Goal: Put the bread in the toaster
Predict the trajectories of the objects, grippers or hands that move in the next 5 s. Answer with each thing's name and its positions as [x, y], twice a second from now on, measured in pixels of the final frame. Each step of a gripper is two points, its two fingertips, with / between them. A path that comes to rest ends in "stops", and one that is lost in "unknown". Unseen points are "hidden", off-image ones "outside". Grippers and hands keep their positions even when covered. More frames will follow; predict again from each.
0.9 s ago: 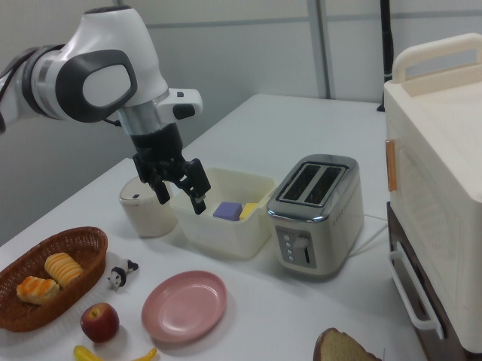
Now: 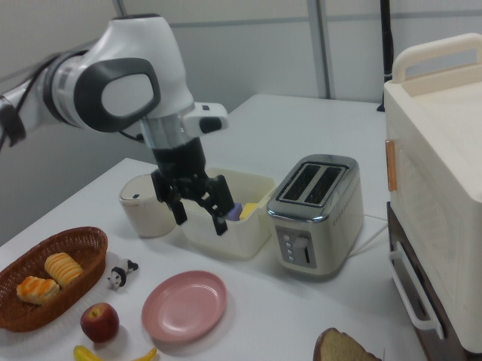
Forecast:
slice of bread: [346, 355] [346, 355] [346, 355] [346, 355] [347, 355] [348, 355] [348, 354] [350, 355] [353, 356] [340, 302] [323, 230]
gripper: [221, 231]/[185, 221] [266, 277]/[224, 269] [303, 329]/[261, 319] [333, 353]/[289, 345] [343, 356]/[326, 353] [351, 320]/[343, 319] [358, 326]/[321, 322] [342, 346]/[307, 342] [337, 353]/[331, 353] [342, 296]/[337, 296] [304, 217]/[300, 216]

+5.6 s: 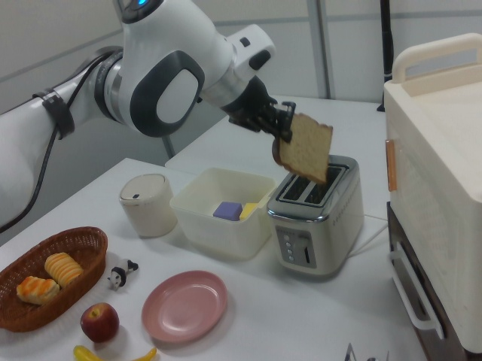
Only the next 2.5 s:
slice of bread: [303, 148] [292, 158] [286, 167] [290, 173] [297, 180] [305, 186]
gripper: [290, 137]/[285, 137] [276, 145]/[272, 144] [274, 160]/[270, 159] [280, 170]/[268, 168] [285, 171]/[264, 168] [269, 179]/[247, 174]

